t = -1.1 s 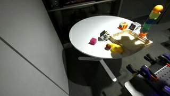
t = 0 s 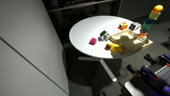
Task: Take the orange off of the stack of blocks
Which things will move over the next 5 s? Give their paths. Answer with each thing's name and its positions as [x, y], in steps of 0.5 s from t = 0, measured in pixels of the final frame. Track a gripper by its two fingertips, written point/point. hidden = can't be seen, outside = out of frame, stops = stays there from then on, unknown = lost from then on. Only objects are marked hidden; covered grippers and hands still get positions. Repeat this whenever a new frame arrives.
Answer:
black robot gripper: outside outside [153, 3]/[162, 3] [153, 4]/[162, 4] [155, 4]/[163, 4] [156, 5]/[164, 5] [157, 6]/[165, 6] [157, 7]/[165, 7] [157, 9]/[164, 9] [157, 9]/[163, 9] [156, 9]/[160, 8]

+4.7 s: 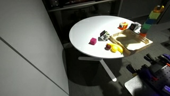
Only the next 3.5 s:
orange: [159, 9] [154, 10] [150, 10] [146, 14] [137, 29] [132, 41] [132, 41] [132, 37]
black-and-white patterned soft cube: [105, 36] [105, 36] [105, 36] [105, 36] [105, 36] [104, 36] [100, 37] [100, 37]
black robot gripper: [158, 9]/[162, 8] [154, 10]/[158, 9] [150, 11]/[154, 9] [147, 13]/[151, 11] [146, 14]/[152, 13] [148, 12]/[156, 12] [150, 8]/[158, 8] outside

